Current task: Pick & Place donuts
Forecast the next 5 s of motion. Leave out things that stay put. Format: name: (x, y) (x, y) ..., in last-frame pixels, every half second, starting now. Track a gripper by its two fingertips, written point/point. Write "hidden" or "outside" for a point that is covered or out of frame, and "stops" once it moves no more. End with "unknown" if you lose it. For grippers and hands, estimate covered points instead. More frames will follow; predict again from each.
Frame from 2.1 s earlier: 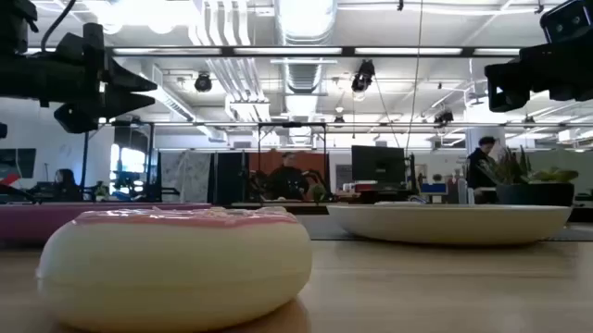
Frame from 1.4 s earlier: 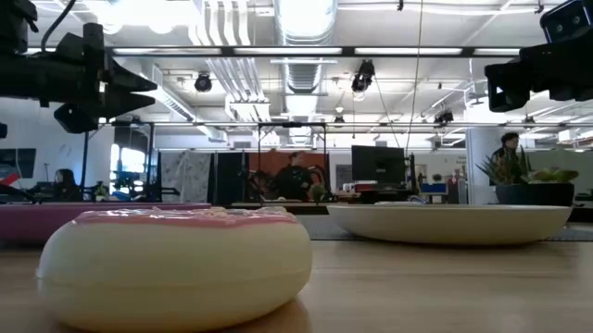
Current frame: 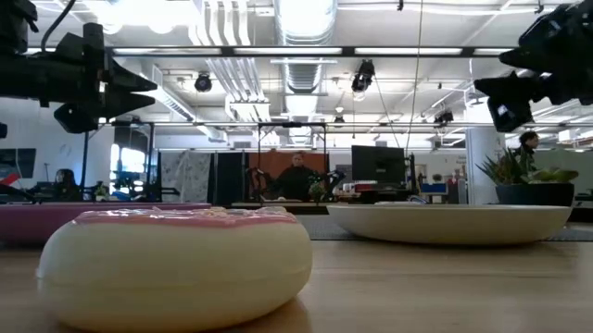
large blue-iced donut: hidden hidden hidden hidden hidden hidden hidden hidden (482, 154) (489, 184) (496, 214)
robot's right gripper: (497, 60)/(477, 84) (474, 48)/(466, 78) (479, 100)/(487, 129) outside outside outside outside outside (470, 177)/(470, 177) (492, 180)/(495, 197) (400, 133)/(420, 148)

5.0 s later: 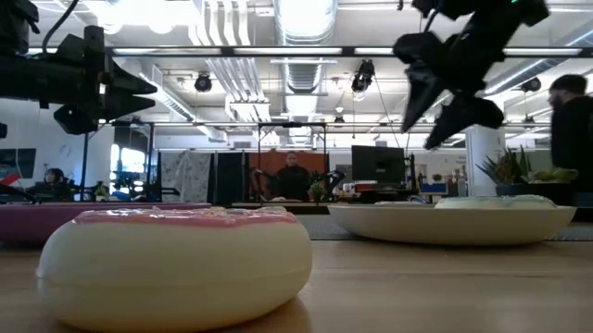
large pale donut with dark drizzle: (399, 212) (399, 212) (399, 212) (396, 202) (382, 158) (428, 178) (434, 197) (434, 209) stops
robot's left gripper: (152, 103)/(155, 94) (152, 103)/(155, 95) (152, 103)/(155, 94) (152, 103)/(155, 94) (152, 103)/(155, 94) (152, 103)/(155, 95) (152, 103)/(155, 95) (152, 103)/(155, 95) (152, 103)/(155, 95) (153, 92)/(155, 78) (151, 66)/(150, 50)
robot's right gripper: (400, 133)/(420, 148) (398, 179)/(418, 184) (396, 210)/(412, 211) (407, 212)/(413, 214) (385, 156)/(385, 156) (428, 181)/(428, 181) (438, 191)/(442, 192) (417, 141)/(426, 149) (364, 132)/(378, 143) stops

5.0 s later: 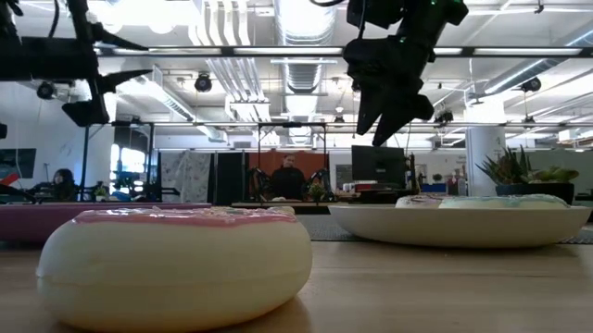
large pink-iced donut: (174, 269) (174, 269) (174, 269) (174, 269) (174, 269) (171, 270) (169, 270) (162, 271) (173, 243) (330, 140) (411, 179)
robot's left gripper: (151, 66)/(150, 50) (149, 142)/(158, 132) (179, 117)/(181, 105) (169, 124)/(162, 112) (211, 163)/(202, 153) (184, 45)/(181, 15) (126, 109)/(122, 91) (100, 122)/(90, 104) (97, 120)/(86, 102) (103, 120)/(93, 102) (113, 111)/(106, 93)
robot's right gripper: (360, 134)/(373, 144) (354, 133)/(368, 143) (358, 127)/(369, 140) (364, 120)/(373, 135) (420, 104)/(425, 121) (345, 34)/(344, 72) (222, 117)/(246, 158) (195, 218)/(232, 235) (198, 262)/(228, 263) (362, 124)/(363, 124) (400, 184)/(405, 183)

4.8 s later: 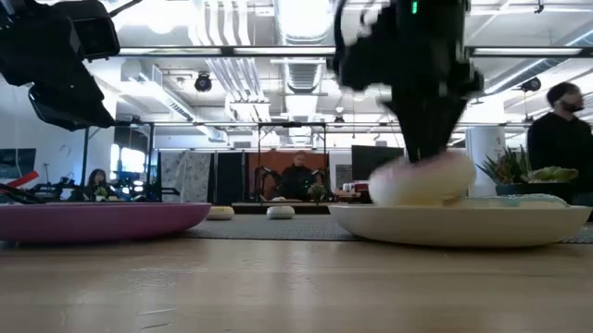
large pink-iced donut: (423, 181) (393, 176) (393, 200) (393, 200) (393, 200) (389, 200) (381, 201) stops
large blue-iced donut: (504, 214) (506, 211) (504, 213) (504, 213) (504, 213) (497, 213) (481, 213) stops
small white donut: (281, 213) (281, 213) (281, 213) (281, 213) (281, 213) (282, 213) (286, 212) (271, 187) (159, 181) (129, 189) (125, 199)
cream plate: (461, 226) (461, 226) (461, 226) (461, 226) (461, 226) (455, 225) (442, 224) stops
robot's left gripper: (110, 119)/(102, 102) (124, 90)/(117, 70) (145, 86)/(142, 67) (231, 119)/(235, 107) (261, 182)/(268, 178) (269, 206)/(276, 204) (279, 206)/(282, 205) (272, 186)/(272, 186) (150, 163)/(150, 163) (121, 191)/(122, 189) (109, 161)/(113, 162)
robot's right gripper: (421, 177)/(422, 177) (391, 168)/(407, 166) (383, 118)/(408, 123) (380, 79)/(407, 91) (380, 84)/(405, 92) (381, 85)/(407, 92) (388, 92)/(413, 97) (391, 94)/(414, 99) (382, 90)/(404, 97) (363, 85)/(386, 94) (361, 85)/(385, 94)

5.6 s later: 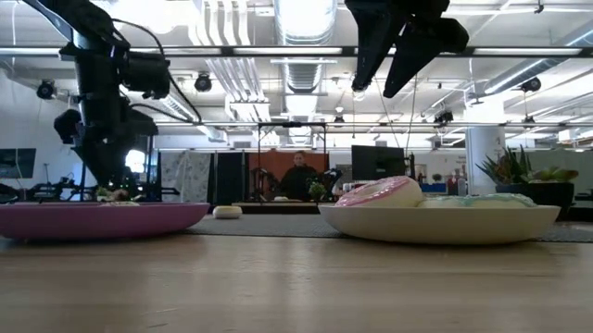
small orange-iced donut: hidden hidden hidden (106, 179) (65, 187) (66, 207) (67, 213) stops
robot's left gripper: (111, 179)/(119, 180) (103, 203)/(112, 203) (111, 208)/(113, 207) (130, 175)/(130, 175) (69, 186)/(69, 186) (65, 194)/(68, 192) (118, 179)/(125, 178) (142, 196)/(151, 194) (155, 212)/(162, 210) (177, 186)/(177, 186) (142, 182)/(142, 182)
robot's right gripper: (363, 88)/(385, 97) (368, 97)/(389, 104) (372, 103)/(393, 109) (373, 104)/(394, 110) (366, 105)/(388, 111) (357, 102)/(380, 110) (358, 102)/(380, 110) stops

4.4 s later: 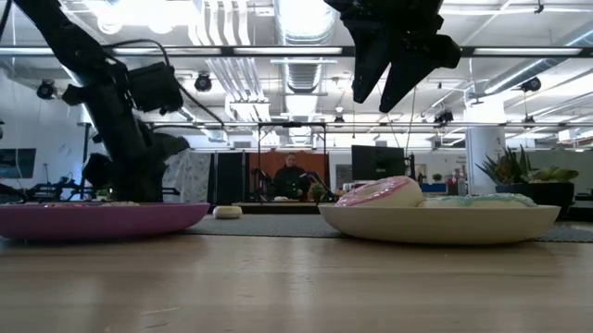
small red-iced donut: hidden (142, 179) (158, 198) (156, 206) stops
robot's left gripper: (165, 208)/(165, 208) (141, 175)/(141, 175) (161, 195)/(163, 193) (164, 160)/(169, 160) (168, 176)/(175, 175) (167, 190)/(176, 188) (176, 208)/(185, 205) (181, 209)/(182, 208) (120, 153)/(120, 152) (62, 211)/(59, 206) (161, 141)/(167, 138)
robot's right gripper: (360, 103)/(381, 111) (361, 105)/(382, 113) (360, 105)/(382, 113) (362, 105)/(383, 113) (363, 105)/(384, 113) (363, 106)/(384, 114) (364, 107)/(385, 115) (366, 110)/(387, 117) (360, 110)/(381, 118) (343, 103)/(366, 114) (343, 103)/(366, 114)

